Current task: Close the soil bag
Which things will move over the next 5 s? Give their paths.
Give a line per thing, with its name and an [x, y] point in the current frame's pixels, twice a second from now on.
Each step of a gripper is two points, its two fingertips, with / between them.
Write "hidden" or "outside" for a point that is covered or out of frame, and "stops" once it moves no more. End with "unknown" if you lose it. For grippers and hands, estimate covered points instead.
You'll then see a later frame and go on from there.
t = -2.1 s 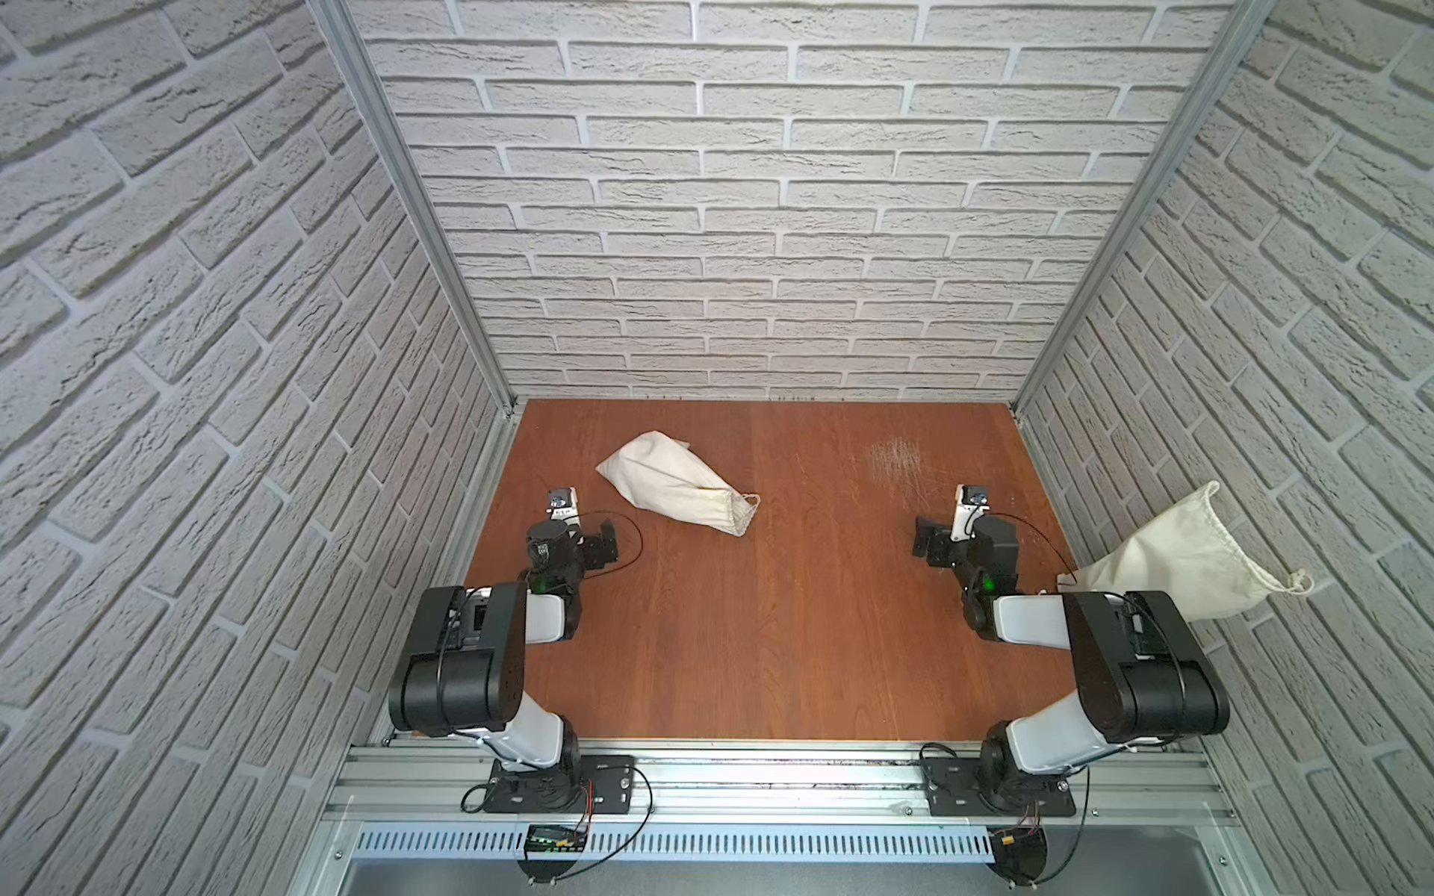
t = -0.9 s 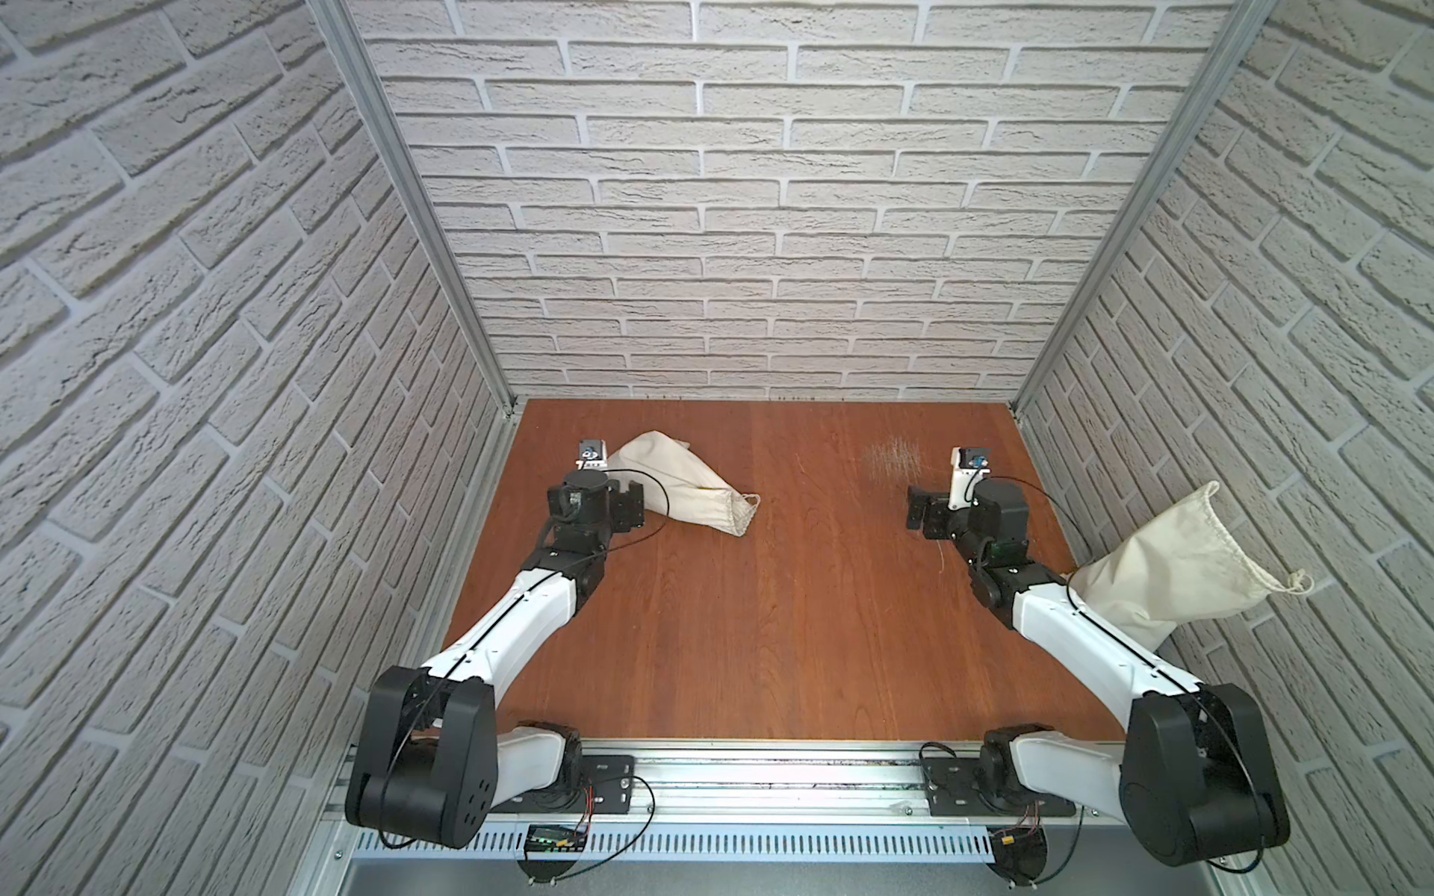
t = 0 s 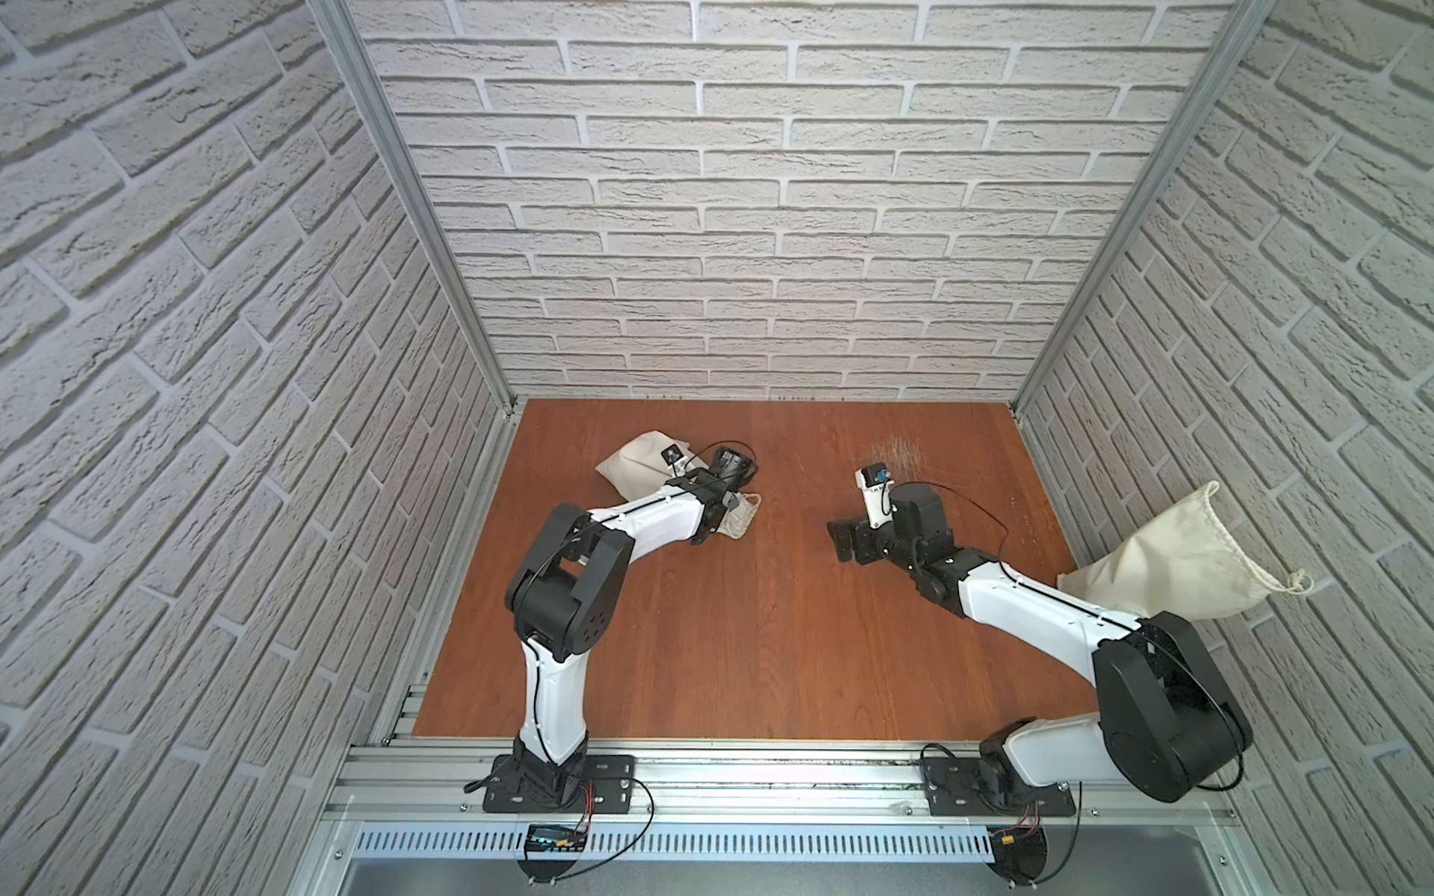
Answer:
left gripper: [721, 504]/[735, 524] [697, 551]/[706, 556] [692, 553]/[701, 558] [692, 553]/[701, 558] [690, 553]/[699, 558] [688, 553]/[697, 558] [695, 544]/[709, 550] [728, 508]/[764, 520] [766, 484]/[789, 497] [774, 484]/[785, 489] [764, 484]/[772, 489]
right gripper: [834, 535]/[867, 526] [757, 533]/[773, 553] [735, 529]/[746, 544] [743, 527]/[747, 534] [754, 520]/[759, 527] [766, 513]/[771, 520] [785, 506]/[790, 512] [780, 470]/[784, 477] [789, 470]/[793, 477] [854, 460]/[859, 467] [864, 472]/[869, 479]

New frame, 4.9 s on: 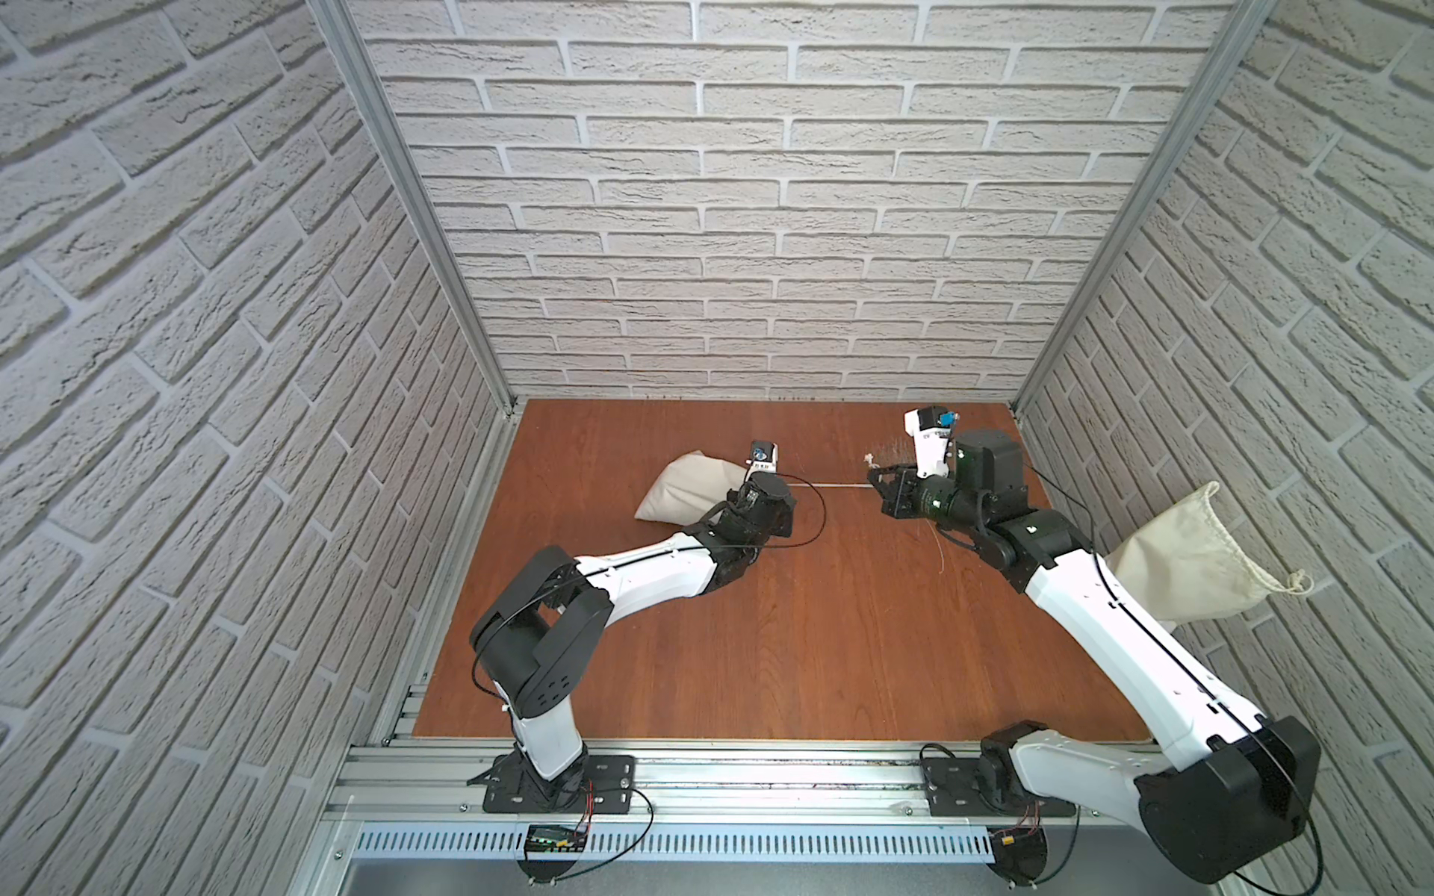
cream drawstring cloth bag: [1170, 576] [1170, 576] [1170, 576] [1170, 576] [1145, 569] [1055, 544] [836, 466] [802, 479] [797, 481] [772, 445] [802, 484]
left gripper: [773, 486]/[782, 491] [726, 477]/[735, 482] [744, 497]/[753, 504] [705, 492]/[732, 505] [690, 478]/[730, 484] [688, 479]/[731, 484] [757, 493]/[762, 517] [764, 488]/[764, 517] [772, 469]/[779, 492] [758, 436]/[767, 449] [770, 491]/[777, 498]
right gripper: [869, 473]/[874, 479] [845, 470]/[850, 477] [962, 490]/[993, 490] [1098, 470]/[1128, 476] [1112, 492]/[1137, 499] [1032, 479]/[1042, 482] [824, 430]/[829, 439] [782, 461]/[786, 470] [790, 455]/[799, 469] [826, 442]/[841, 467] [840, 451]/[856, 481]

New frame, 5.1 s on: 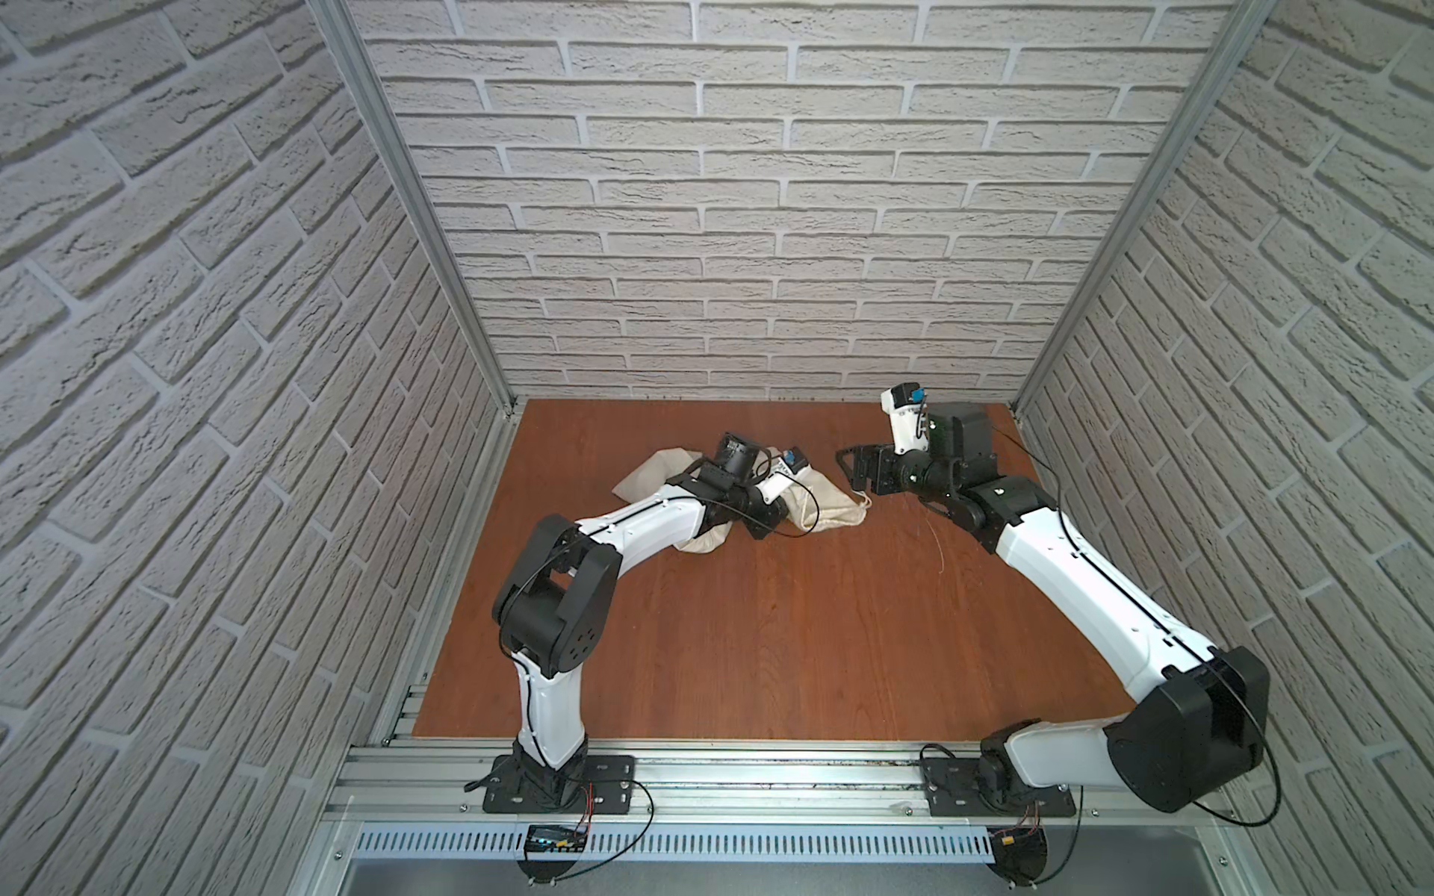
cream drawstring cloth bag: [811, 497] [811, 497] [804, 495] [784, 491] [775, 493] [773, 493] [773, 493] [768, 493] [765, 496] [787, 516] [793, 542]
left gripper: [775, 506]/[782, 513] [775, 508]/[782, 515] [769, 511]/[775, 520] [759, 514]/[771, 527] [778, 501]/[802, 519] [820, 479]/[841, 499] [833, 481]/[843, 491] [822, 482]/[831, 491] [805, 470]/[814, 477] [797, 459]/[806, 465] [811, 488]/[820, 495]
right gripper: [838, 455]/[854, 484] [837, 477]/[850, 497] [857, 493]/[863, 503] [862, 473]/[866, 482] [846, 460]/[851, 469] [852, 461]/[857, 470] [858, 464]/[862, 472] [914, 462]/[918, 471] [909, 461]/[913, 470] [904, 448]/[909, 457] [930, 484]/[934, 493]

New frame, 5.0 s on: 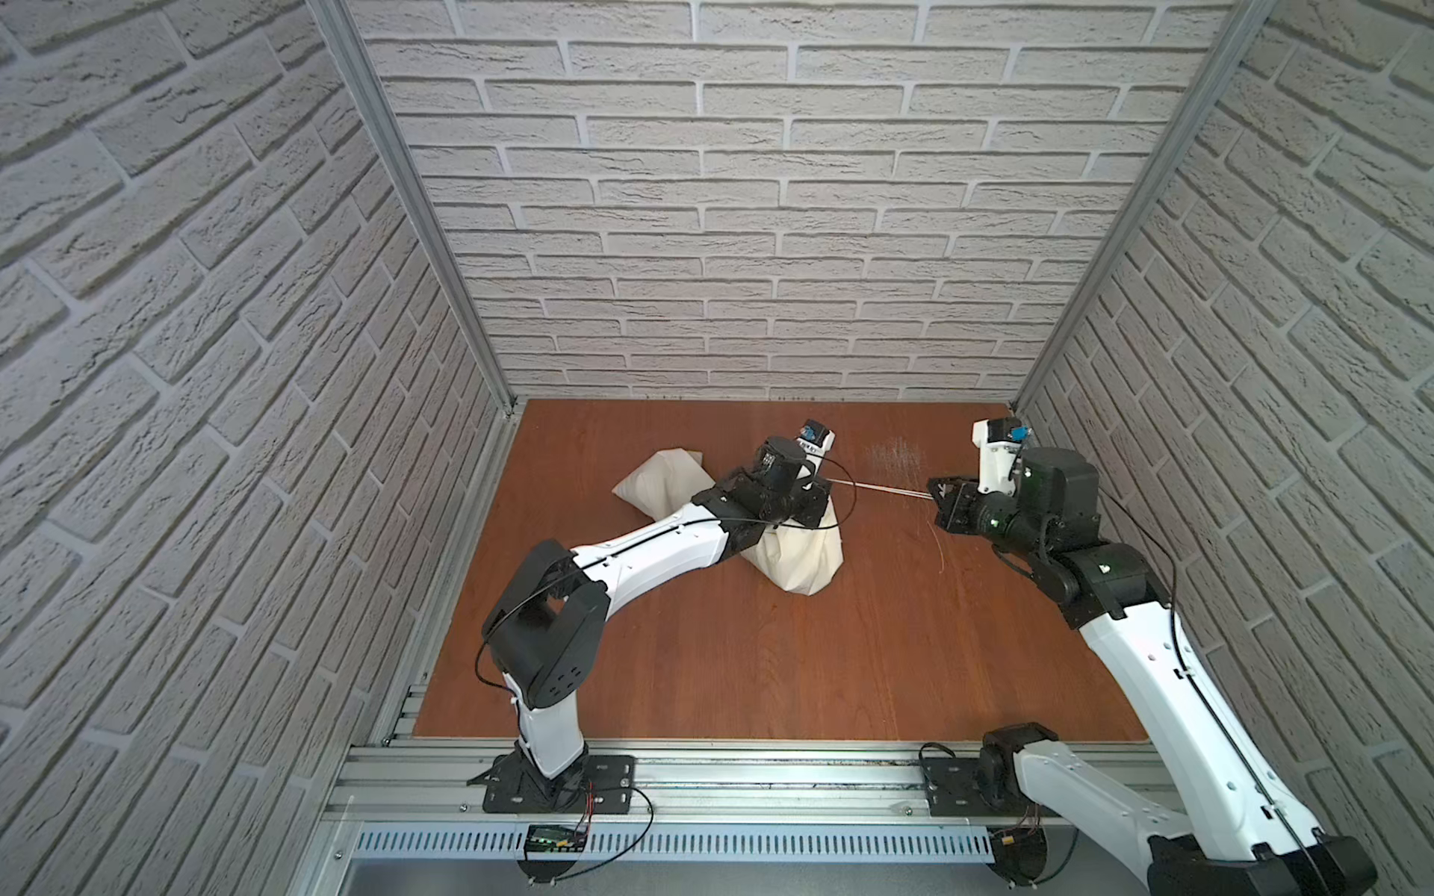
cream drawstring cloth bag: [793, 542] [786, 519] [793, 524] [806, 535] [781, 506] [797, 525] [818, 549] stops
left gripper: [811, 488]/[820, 495] [796, 469]/[805, 476] [791, 491]/[800, 497] [797, 518]/[806, 525] [756, 486]/[765, 493] [790, 519]/[805, 532] [854, 533]/[862, 552] [870, 535]/[877, 551] [874, 535]/[880, 545] [859, 530]/[868, 539] [845, 531]/[854, 538]
right gripper: [930, 484]/[934, 493] [914, 473]/[918, 482] [903, 495]/[907, 504] [934, 510]/[939, 519] [928, 502]/[933, 511] [950, 484]/[954, 493] [967, 473]/[971, 482] [972, 480]/[977, 490] [975, 492]/[979, 503] [980, 506]/[983, 517] [977, 511]/[979, 522]

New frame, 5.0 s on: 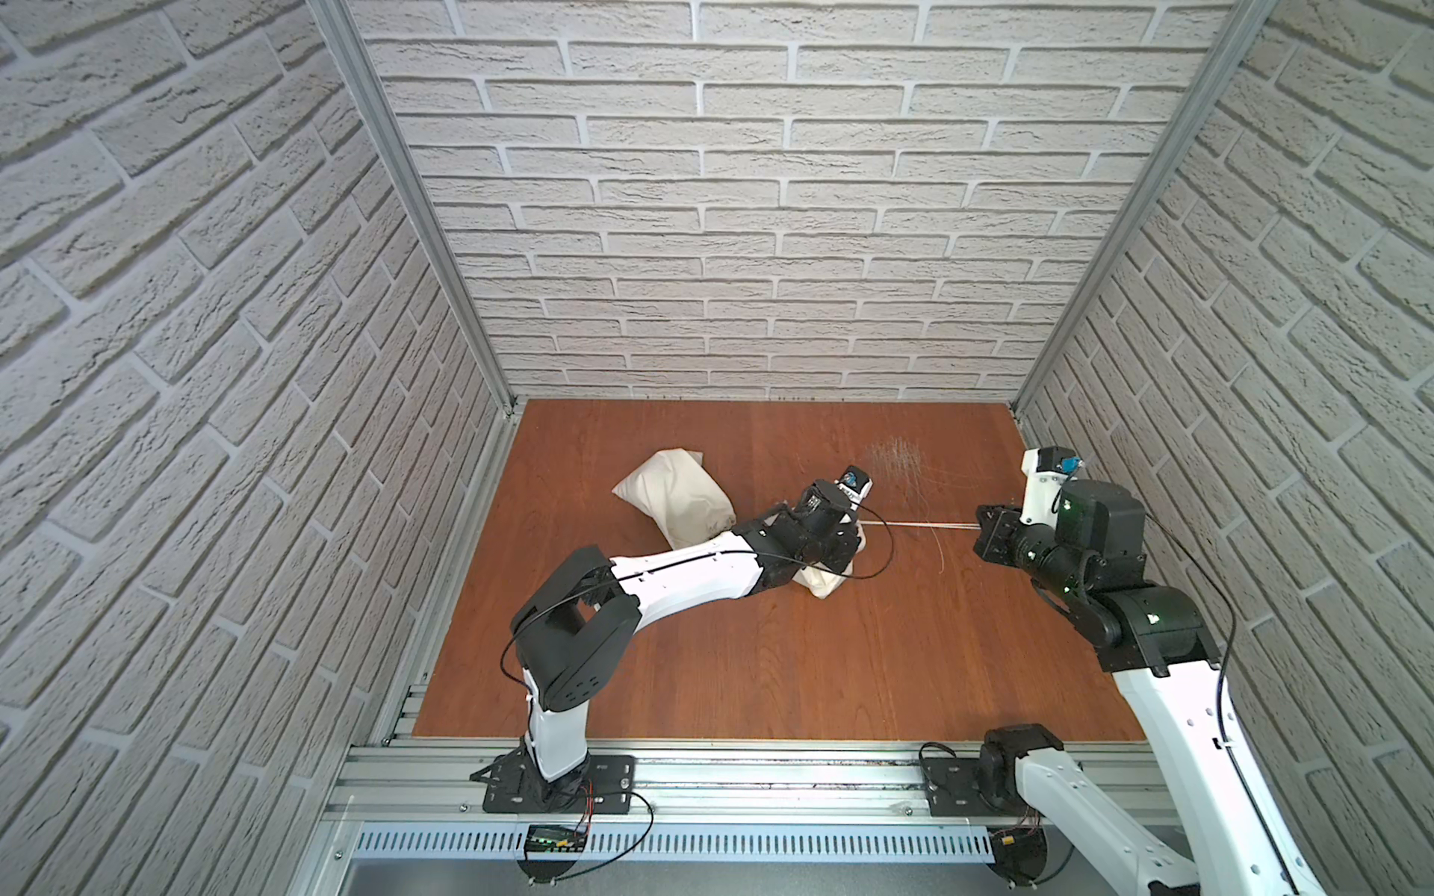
cream drawstring cloth bag: [820, 556] [810, 538] [804, 520] [826, 546] [831, 551] [825, 552] [806, 549] [785, 534] [769, 526] [771, 539] [771, 540]
left gripper: [845, 531]/[854, 538] [797, 538]/[807, 546] [771, 540]/[789, 553] [855, 546]/[868, 566] [902, 534]/[912, 551] [892, 535]/[898, 544] [851, 543]/[858, 552] [805, 549]/[814, 555] [751, 524]/[770, 530] [664, 484]/[714, 489] [566, 521]/[618, 522]
right gripper: [977, 511]/[979, 522] [974, 502]/[977, 513] [970, 470]/[975, 479] [981, 468]/[985, 478] [990, 469]/[993, 480] [990, 477]/[993, 488] [987, 507]/[989, 518] [970, 527]/[973, 537] [953, 535]/[964, 545] [957, 535]/[993, 549] [930, 537]/[976, 540]

